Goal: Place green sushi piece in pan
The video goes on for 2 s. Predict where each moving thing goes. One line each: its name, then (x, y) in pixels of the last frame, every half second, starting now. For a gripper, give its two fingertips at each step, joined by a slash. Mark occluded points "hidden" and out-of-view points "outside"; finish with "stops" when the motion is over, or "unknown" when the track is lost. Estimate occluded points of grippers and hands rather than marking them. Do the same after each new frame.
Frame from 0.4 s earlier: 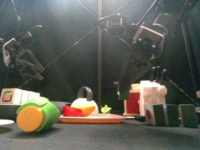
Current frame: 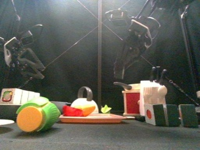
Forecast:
green sushi piece: (119, 74) (133, 69) hidden hidden hidden
right gripper: (116, 77)/(119, 79) (129, 72)/(134, 74) (127, 75)/(134, 78) (126, 78)/(135, 80) (126, 78)/(136, 81)

